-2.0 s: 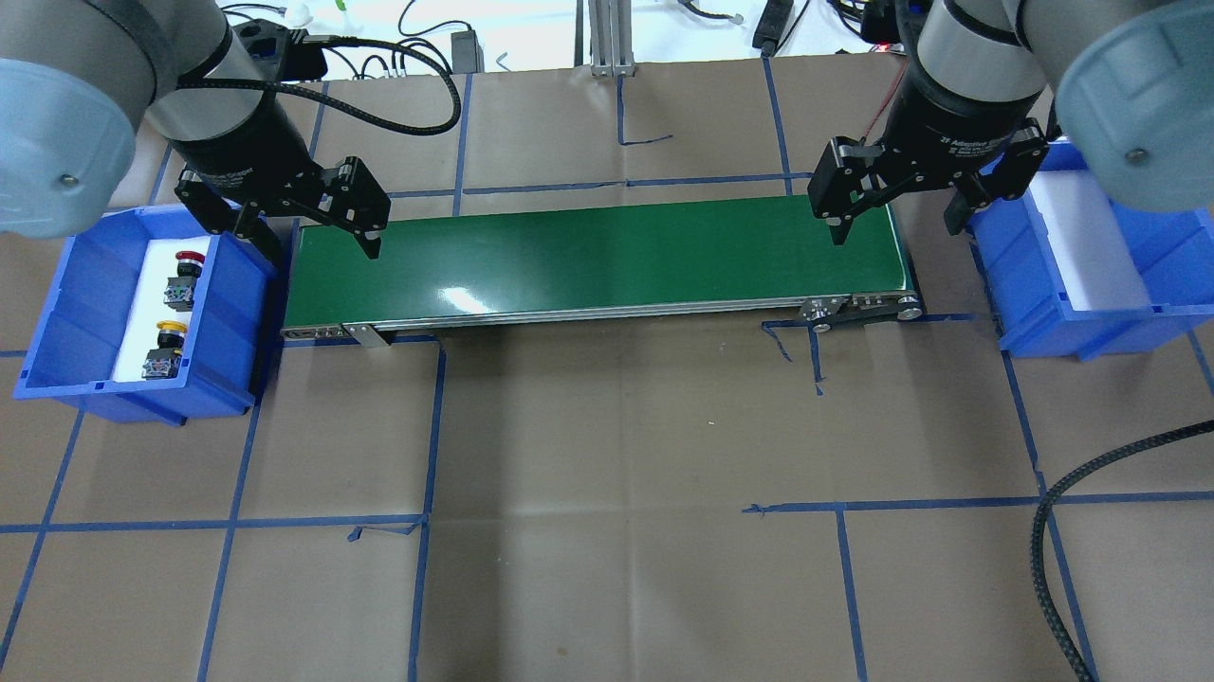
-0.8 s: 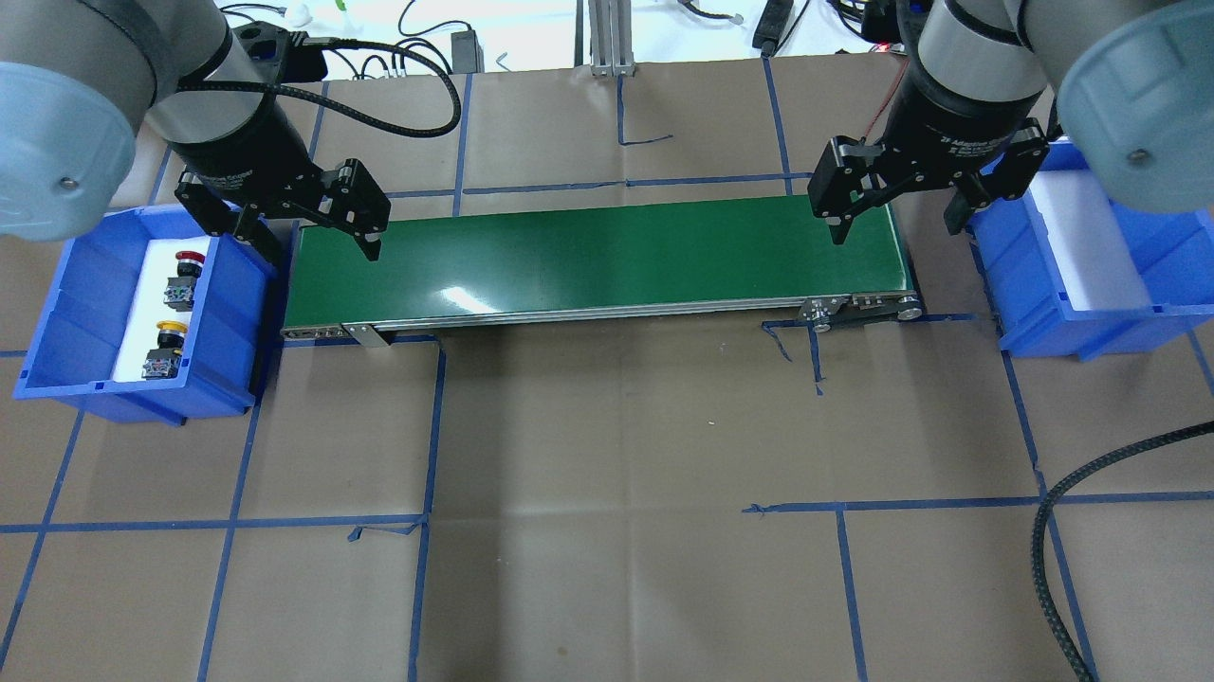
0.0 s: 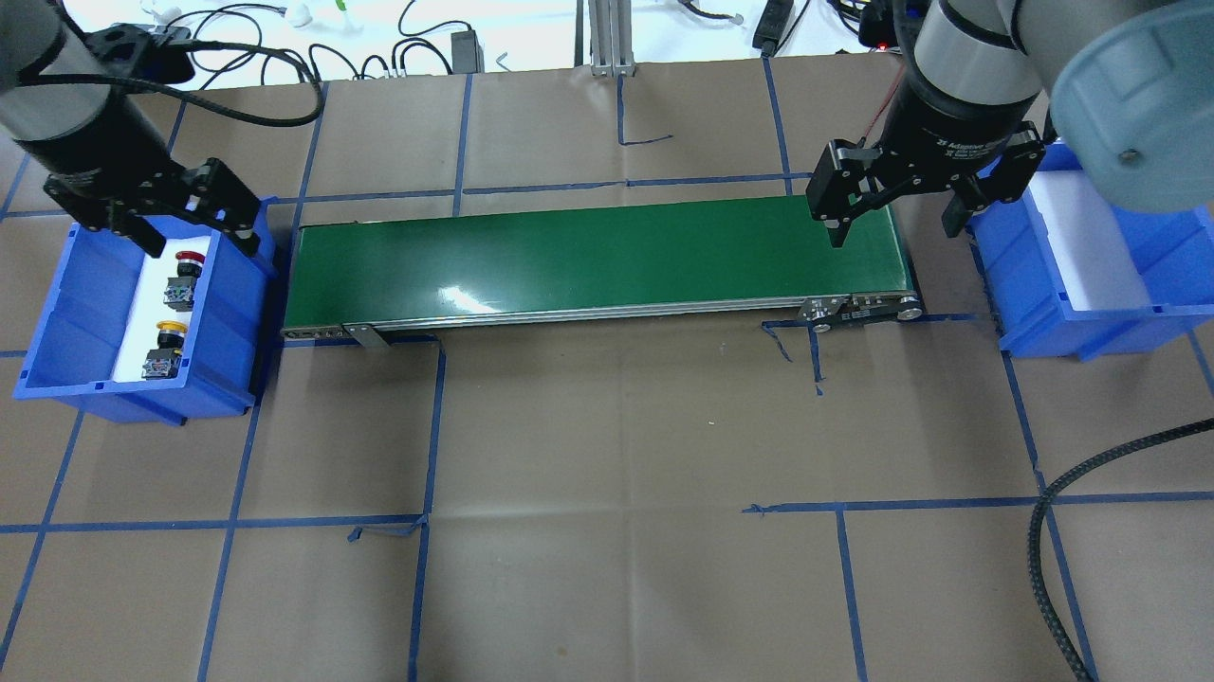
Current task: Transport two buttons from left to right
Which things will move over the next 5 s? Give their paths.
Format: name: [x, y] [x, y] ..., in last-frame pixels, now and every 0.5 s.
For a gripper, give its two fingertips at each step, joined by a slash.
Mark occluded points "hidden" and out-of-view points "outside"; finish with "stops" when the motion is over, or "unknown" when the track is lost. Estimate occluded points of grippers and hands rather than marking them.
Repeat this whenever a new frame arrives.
yellow-capped push button: [165, 349] [165, 349] [165, 349] [165, 349] [165, 349] [165, 349] [165, 349] [165, 349] [153, 339] [106, 310] [104, 273]
robot's left gripper: [169, 248]/[256, 247] [37, 275]/[120, 274] [17, 309]/[93, 308] [65, 328]/[137, 329] [96, 334]/[163, 335] [118, 345]/[183, 345] [131, 356]/[195, 355] [146, 357]/[187, 356] [144, 345]/[172, 345] [93, 316]/[124, 316] [81, 280]/[113, 282]

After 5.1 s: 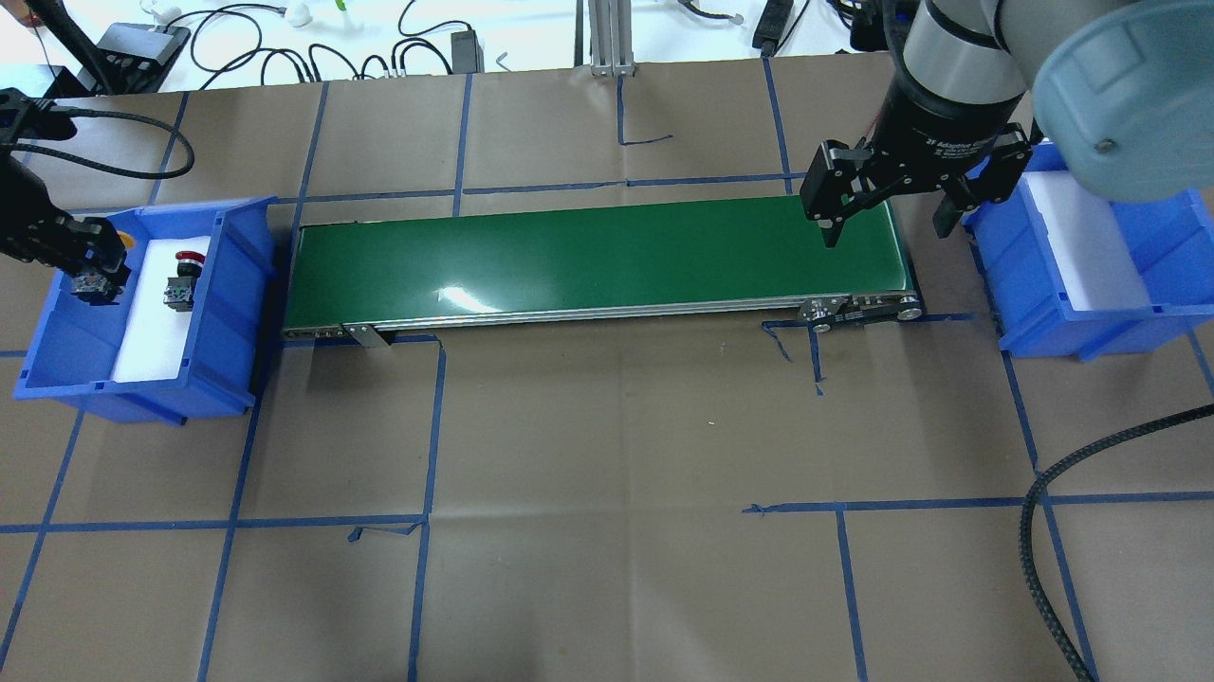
yellow-capped push button: [104, 269] [207, 265] [310, 262] [369, 261] [380, 265] [385, 267] [403, 270] [419, 270] [435, 268] [452, 267] [467, 266]
robot's left gripper: [87, 274]/[119, 277] [189, 233]/[222, 236] [318, 245]/[350, 247] [363, 266]/[393, 268] [367, 267]/[397, 269] [371, 269]/[400, 270] [341, 247]/[409, 247] [303, 227]/[381, 228] [254, 216]/[337, 217] [141, 219]/[223, 223] [53, 232]/[129, 237]

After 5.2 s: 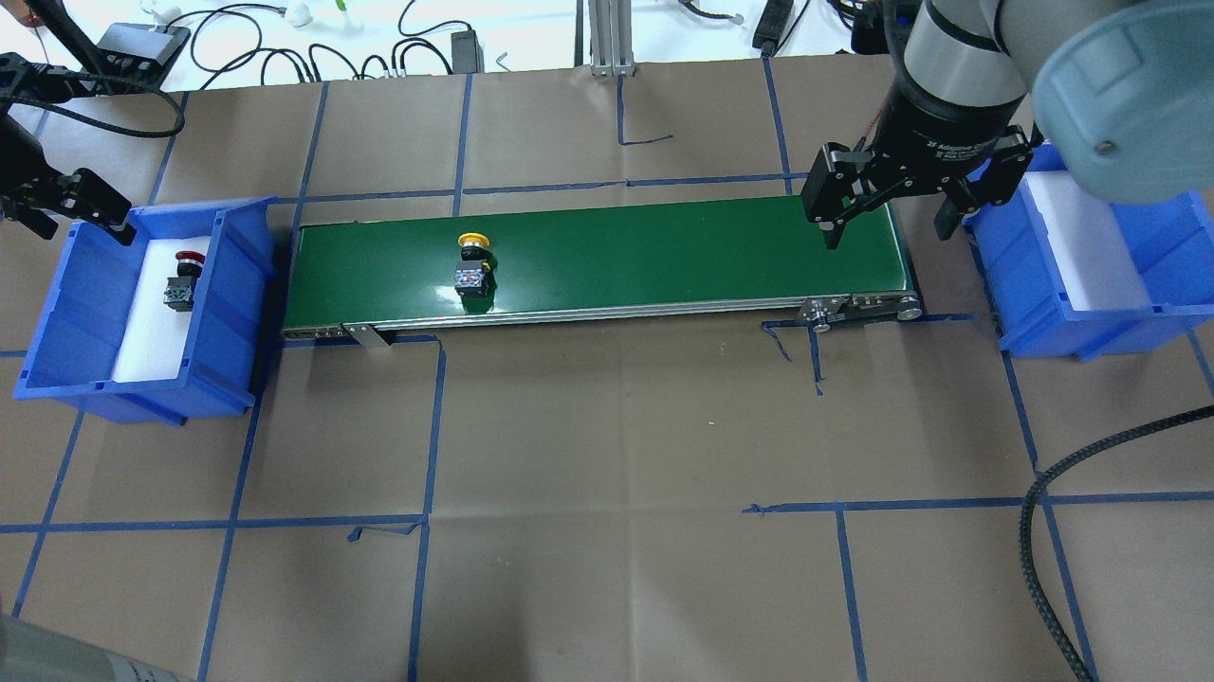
yellow-capped push button: [472, 265] [488, 264] [502, 263] [517, 263] [532, 262] [547, 260] [563, 259] [580, 258] [596, 258] [612, 257] [628, 256]
red-capped push button: [184, 280] [184, 280] [184, 280] [184, 279] [183, 274] [182, 269] [162, 251] [132, 227] [119, 206] [206, 203] [293, 199]
robot's left gripper: [53, 230]/[126, 236] [94, 243]/[160, 248] [123, 259]/[185, 262] [142, 273]/[202, 277] [152, 277]/[201, 280] [169, 269]/[196, 270] [145, 250]/[173, 251] [87, 225]/[119, 226] [95, 201]/[129, 202] [203, 187]/[238, 189] [279, 194]/[315, 194]
robot's right gripper: [833, 240]/[935, 232] [832, 241]/[934, 234] [832, 242]/[934, 234] [831, 242]/[933, 234] [831, 242]/[932, 234] [824, 244]/[923, 237] [815, 233]/[911, 227] [797, 207]/[887, 201] [776, 189]/[859, 185] [761, 185]/[838, 181] [758, 193]/[833, 189]

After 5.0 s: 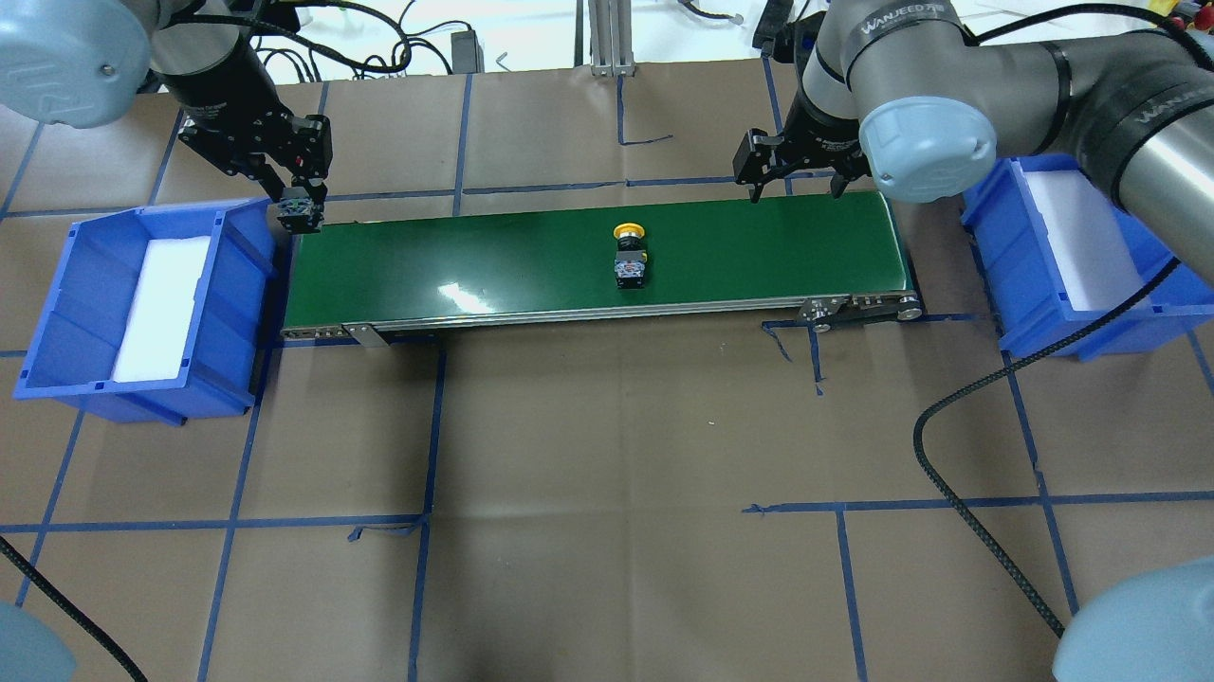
yellow-capped push button: [630, 256] [647, 254] [664, 253] [680, 252] [697, 251] [714, 250] [731, 249] [749, 248] [764, 242] [951, 200] [1142, 163]
red-capped push button: [302, 199] [311, 206] [325, 220] [340, 236] [354, 248] [362, 257] [371, 261] [389, 261] [405, 261] [423, 260] [441, 260]
robot's left gripper: [282, 194]/[318, 195] [293, 199]/[328, 200] [308, 216]/[342, 217] [325, 231]/[357, 232] [340, 241]/[370, 243] [348, 255]/[377, 258] [342, 256]/[382, 259] [304, 229]/[373, 233] [261, 237]/[342, 242] [237, 260]/[328, 264] [250, 243]/[342, 248]
robot's right gripper: [757, 194]/[832, 190] [754, 204]/[827, 201] [752, 209]/[824, 206] [752, 209]/[824, 206] [749, 211]/[822, 209] [730, 222]/[802, 221] [721, 235]/[791, 234] [722, 246]/[788, 245] [746, 249]/[778, 247] [858, 197]/[894, 194] [1128, 167]/[1170, 161]

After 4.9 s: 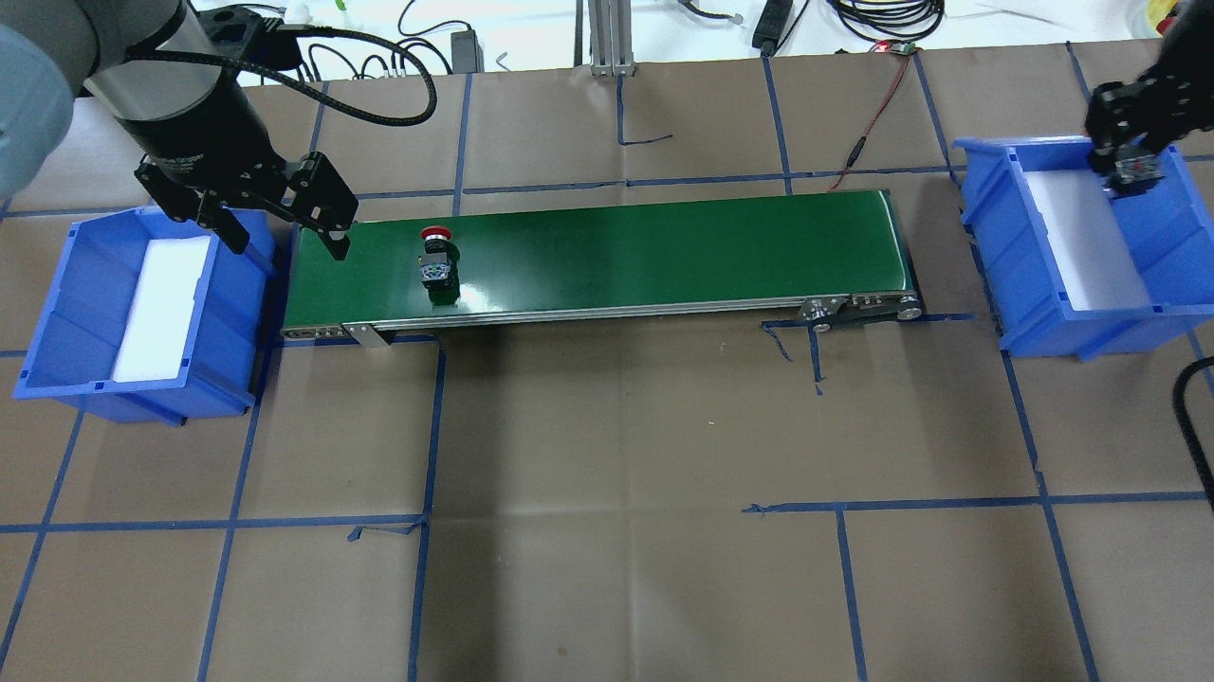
yellow-capped push button: [1127, 161] [1150, 176] [1114, 219] [1094, 258] [1083, 275] stops
red-capped push button: [438, 260] [456, 259] [473, 258] [490, 257] [508, 256] [526, 253] [543, 252] [561, 251] [578, 250] [594, 248] [613, 246]
robot's right gripper: [1093, 165]/[1134, 159] [1127, 173]/[1164, 168] [1084, 216]/[1117, 211] [1071, 269]/[1102, 266] [1065, 279]/[1096, 276] [1053, 269]/[1115, 263] [1100, 220]/[1174, 214] [1123, 157]/[1207, 143] [987, 133]/[1073, 122] [894, 149]/[980, 147] [891, 162]/[978, 160]

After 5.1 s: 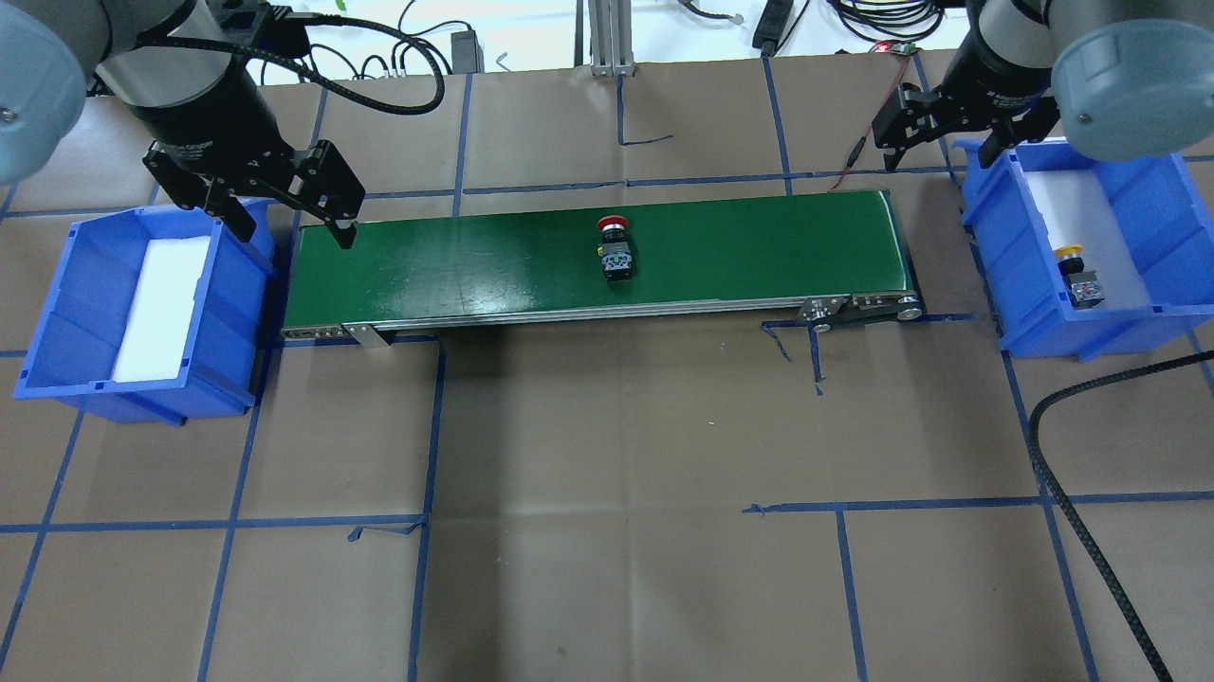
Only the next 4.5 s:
red-capped push button: [615, 246] [632, 246] [647, 244] [664, 244] [681, 243] [697, 243] [713, 242] [729, 241] [747, 240] [764, 239]
robot's right gripper: [892, 162]/[978, 160] [891, 163]/[977, 162] [871, 171]/[955, 170] [816, 186]/[896, 186] [776, 195]/[851, 193] [750, 206]/[822, 207] [734, 215]/[805, 220] [725, 226]/[794, 232] [722, 234]/[789, 240] [734, 243]/[795, 246]

